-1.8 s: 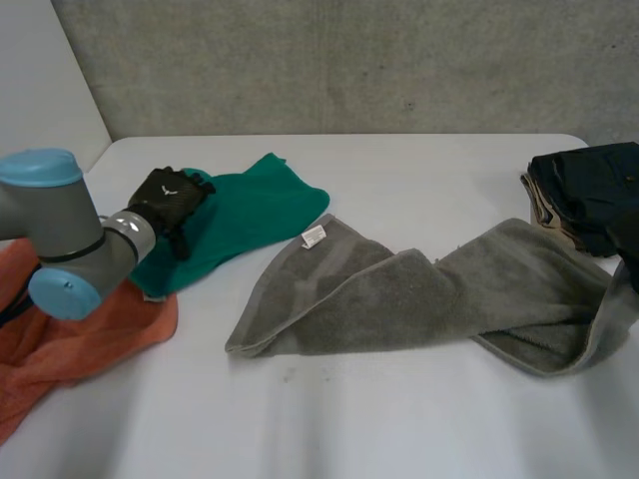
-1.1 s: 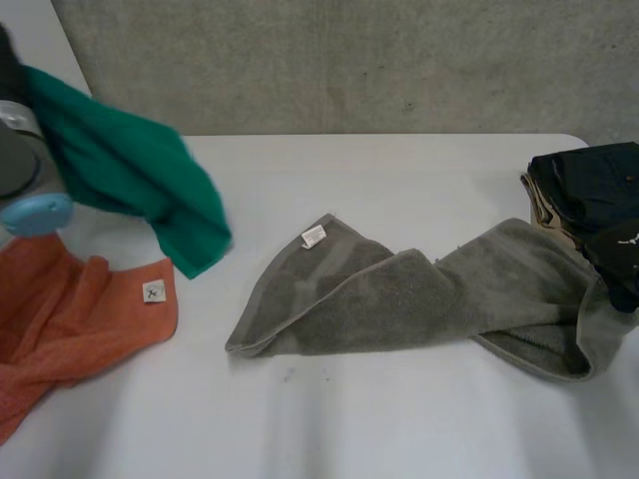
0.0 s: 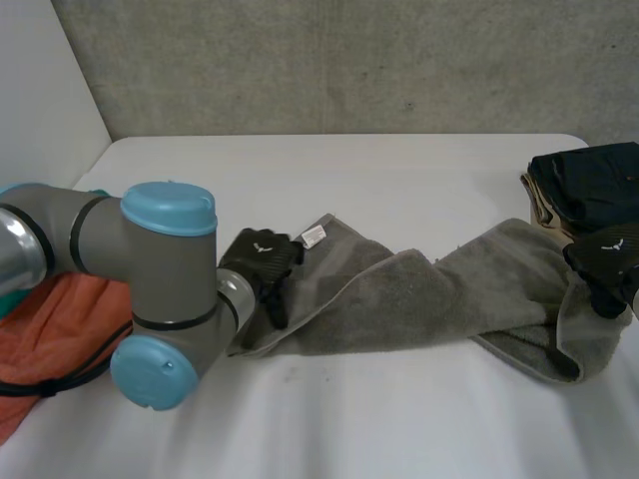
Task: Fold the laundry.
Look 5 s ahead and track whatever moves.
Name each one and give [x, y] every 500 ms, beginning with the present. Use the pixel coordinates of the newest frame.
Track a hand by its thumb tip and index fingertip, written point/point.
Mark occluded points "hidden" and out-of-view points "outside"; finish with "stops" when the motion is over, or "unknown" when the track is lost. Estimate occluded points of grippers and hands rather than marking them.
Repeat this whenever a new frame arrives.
grey towel: [431, 296] [431, 296] [430, 294] [395, 270] [347, 251] [332, 191] [324, 175] [310, 214] [295, 209] [278, 198] [303, 205]
left robot hand: [281, 325]/[301, 254] [260, 351]/[272, 289] [252, 271]/[262, 234] [245, 157]/[259, 124] [242, 75]/[257, 41] [207, 44]/[220, 15] [185, 73]/[198, 43] [185, 137]/[198, 100] [182, 113]/[194, 78] [158, 95]/[169, 58] [167, 134]/[177, 98]
right robot hand: [606, 314]/[576, 272] [602, 322]/[574, 281] [609, 375]/[542, 296] [528, 318]/[464, 240] [409, 272]/[371, 220] [441, 184]/[426, 151] [498, 187]/[492, 147] [513, 294]/[506, 234] [447, 313]/[443, 256] [460, 224]/[457, 193] [482, 229]/[468, 203]

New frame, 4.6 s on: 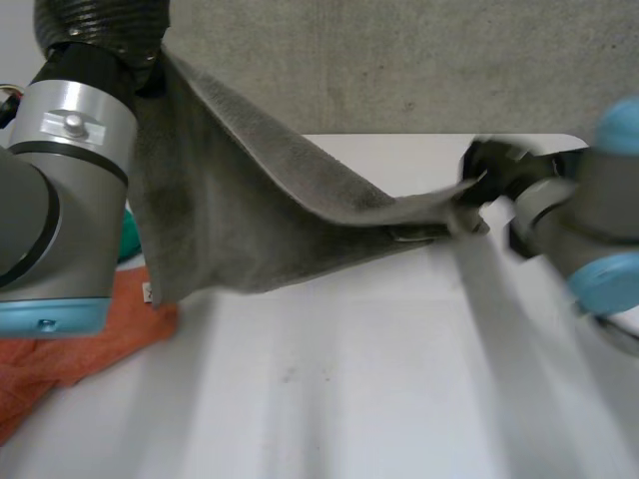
grey towel: [275, 196] [310, 207] [346, 218] [377, 230] [384, 230] [384, 231] [378, 234] [368, 260] [385, 299] [388, 288] [391, 277]
left robot hand: [153, 93]/[163, 55] [171, 144]/[181, 108] [188, 196]/[199, 162] [201, 232]/[213, 200] [186, 211]/[194, 180] [184, 213]/[192, 182] [170, 227]/[179, 196] [138, 275]/[152, 244] [180, 276]/[198, 238] [199, 258]/[216, 205] [218, 239]/[235, 173]
right robot hand: [467, 202]/[465, 177] [486, 236]/[469, 210] [504, 271]/[473, 243] [522, 307]/[471, 262] [522, 323]/[512, 257] [493, 323]/[493, 272] [513, 292]/[510, 262] [605, 300]/[568, 263] [603, 302]/[562, 259] [591, 318]/[554, 257] [580, 333]/[546, 255]

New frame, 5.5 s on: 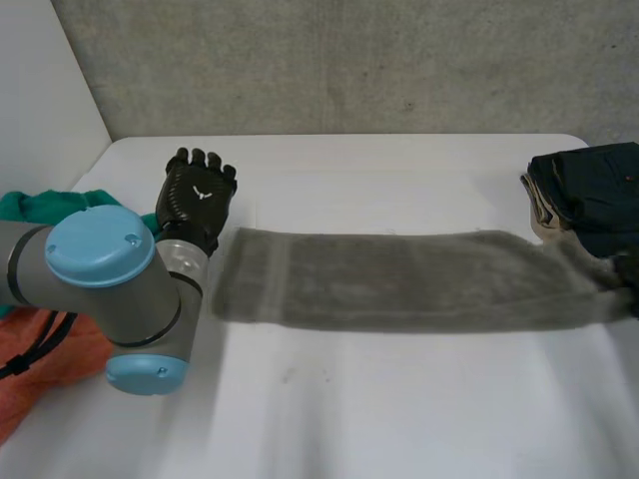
grey towel: [419, 281] [459, 294] [391, 289] [424, 294] [384, 293] [367, 295] [366, 295] [362, 292] [364, 261] [508, 119] [614, 162]
left robot hand: [213, 244]/[231, 171] [197, 244]/[215, 154] [215, 235]/[238, 140] [300, 252]/[327, 162] [294, 235]/[315, 135] [314, 296]/[333, 205] [338, 282]/[380, 190] [350, 252]/[410, 154] [347, 255]/[409, 156] [336, 228]/[393, 121] [332, 233]/[387, 127]
right robot hand: [635, 311]/[614, 269] [514, 210]/[481, 163] [371, 289]/[329, 232] [534, 324]/[503, 274] [446, 292]/[426, 212] [409, 310]/[392, 233] [412, 341]/[383, 259] [396, 356]/[363, 270] [398, 298]/[373, 237] [543, 128]/[527, 84] outside

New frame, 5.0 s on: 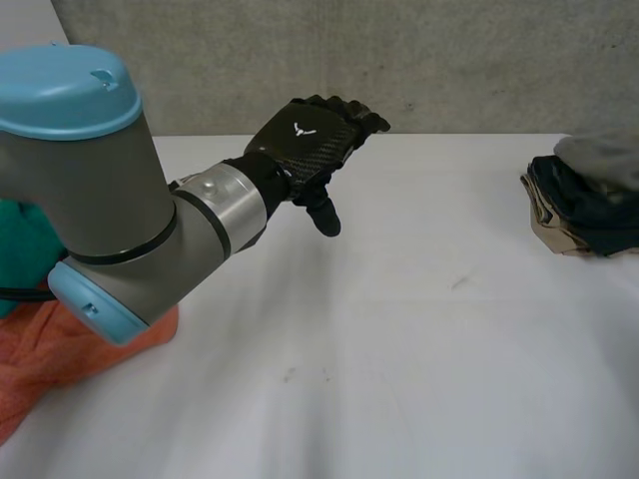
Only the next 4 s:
green towel: [80, 239] [80, 239] [80, 239] [89, 232] [224, 216] [352, 252] [394, 297] [391, 280] [377, 210]
left robot hand: [332, 233]/[387, 127] [342, 234]/[400, 125] [176, 193]/[196, 87] [84, 187]/[92, 131] [242, 190]/[254, 152] [320, 221]/[345, 152] [265, 269]/[307, 192] [265, 246]/[291, 205] [207, 187]/[230, 148]
right robot hand: outside outside [448, 179]/[427, 77] [441, 263]/[407, 173] [477, 291]/[449, 206] [509, 293]/[483, 206] [497, 348]/[455, 266] [479, 349]/[445, 297] [567, 212]/[559, 160]

